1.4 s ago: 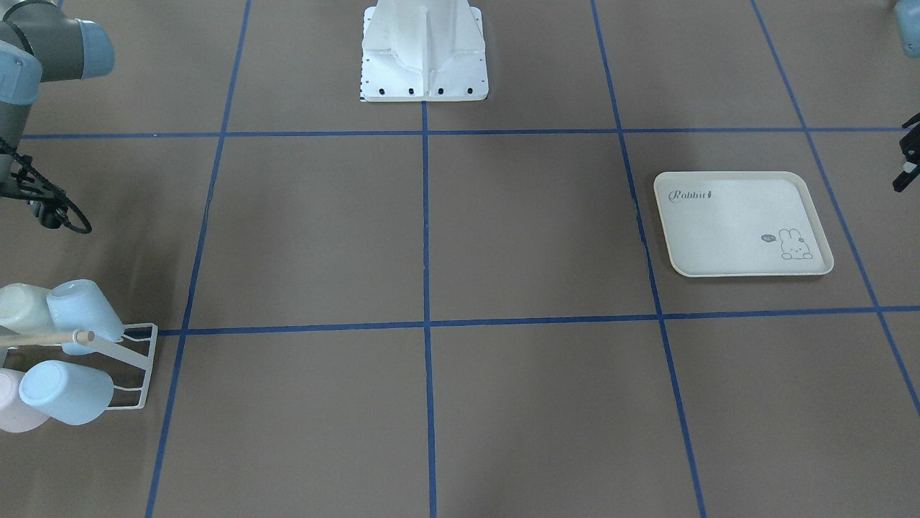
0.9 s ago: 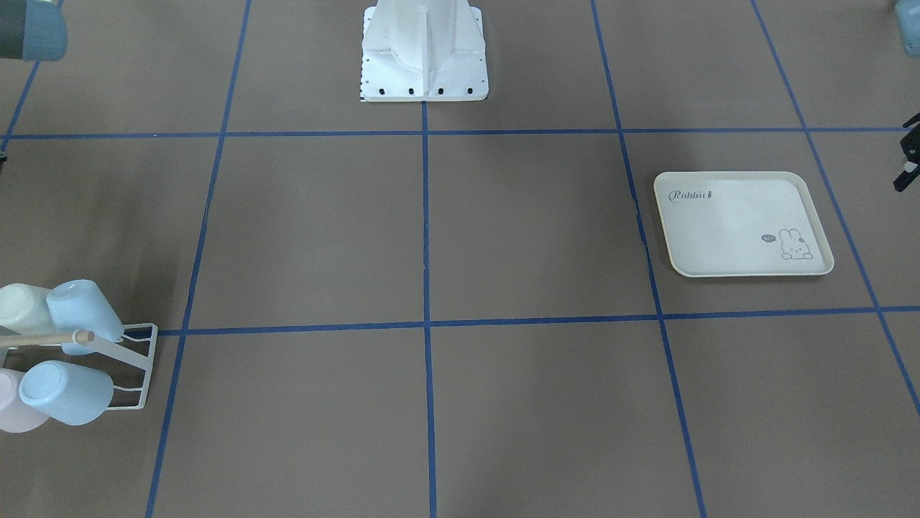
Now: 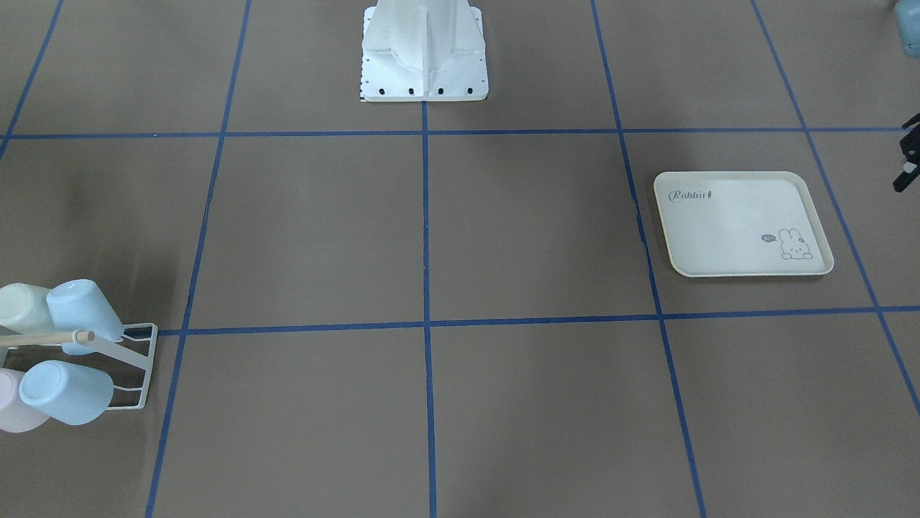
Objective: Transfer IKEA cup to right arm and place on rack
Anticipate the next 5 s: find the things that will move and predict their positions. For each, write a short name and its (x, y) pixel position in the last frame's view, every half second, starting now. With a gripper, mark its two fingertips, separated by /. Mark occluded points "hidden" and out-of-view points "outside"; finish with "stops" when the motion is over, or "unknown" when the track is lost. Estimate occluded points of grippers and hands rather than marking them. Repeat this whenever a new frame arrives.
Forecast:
robot's left gripper: outside/(899, 190) outside/(901, 192) outside/(906, 191) outside outside outside outside outside outside stops

